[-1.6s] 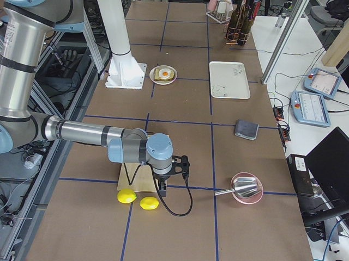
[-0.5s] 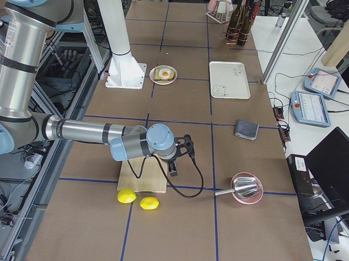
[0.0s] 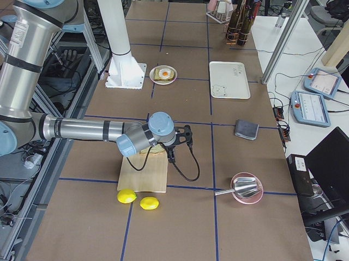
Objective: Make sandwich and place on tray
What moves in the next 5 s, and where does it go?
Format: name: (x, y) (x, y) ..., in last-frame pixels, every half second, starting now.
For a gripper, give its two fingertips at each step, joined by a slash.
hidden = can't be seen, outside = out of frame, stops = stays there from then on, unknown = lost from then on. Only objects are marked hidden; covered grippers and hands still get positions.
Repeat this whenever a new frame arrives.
top bread slice: (152, 147) (152, 147) (152, 147) (152, 147) (152, 147) (152, 146) (152, 137) (155, 114) (159, 91) (162, 73) (163, 72)
robot's right gripper: (170, 140)/(173, 158) (166, 143)/(166, 158) (163, 148)/(162, 161) (161, 146)/(161, 156) (160, 146)/(160, 154) (159, 150)/(159, 151) (157, 139)/(157, 141) (169, 117)/(169, 118) (183, 89)/(183, 89) (177, 73)/(177, 74) (171, 69)/(171, 70)

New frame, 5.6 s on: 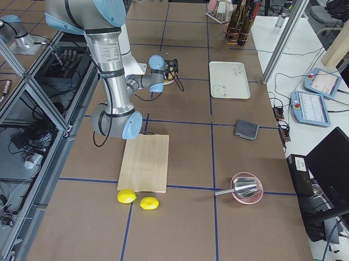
robot's left gripper: outside/(188, 0) outside/(188, 0) outside/(188, 0) outside outside outside (207, 3)/(201, 7) (196, 24)/(190, 26) (183, 41)/(180, 43) (171, 56)/(171, 59) (168, 63)/(168, 64)
robot's right gripper: (168, 72)/(168, 73) (168, 74)/(168, 75) (174, 73)/(174, 81) (189, 84)/(188, 96) (192, 105)/(194, 116) (183, 135)/(189, 150) (163, 162)/(165, 180) (158, 169)/(158, 188) (160, 168)/(160, 187) stops

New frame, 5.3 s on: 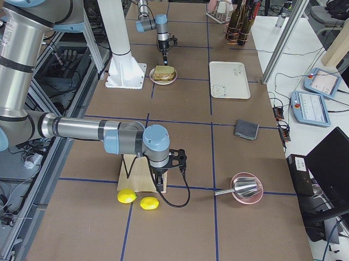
top bread slice: (164, 71) (164, 71) (164, 71) (174, 69) (194, 66) (214, 62) (226, 66) (232, 69) (232, 72) (232, 74) (232, 74)
round white plate: (163, 75) (163, 75) (163, 75) (174, 74) (194, 70) (214, 66) (227, 69) (233, 73) (233, 75) (232, 78) (232, 78)
bread slice with fried egg: (164, 74) (164, 75) (164, 75) (174, 73) (194, 70) (214, 66) (226, 69) (232, 73) (232, 75) (232, 77) (232, 78)
robot's left gripper: (167, 65)/(167, 66) (165, 67)/(165, 68) (164, 68)/(164, 69) (165, 68)/(165, 68) (179, 62)/(179, 62) (209, 57)/(209, 57) (228, 59)/(228, 59) (231, 65)/(231, 65) (231, 63)/(231, 66) (228, 49)/(228, 54) (214, 28)/(210, 33)

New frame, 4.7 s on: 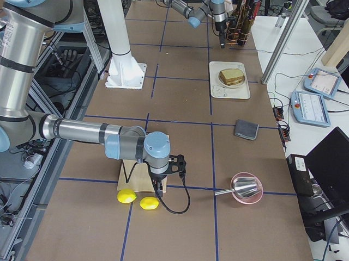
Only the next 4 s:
robot's left gripper: (224, 43)/(223, 48) (212, 20)/(208, 25) (206, 1)/(202, 6) outside outside stops

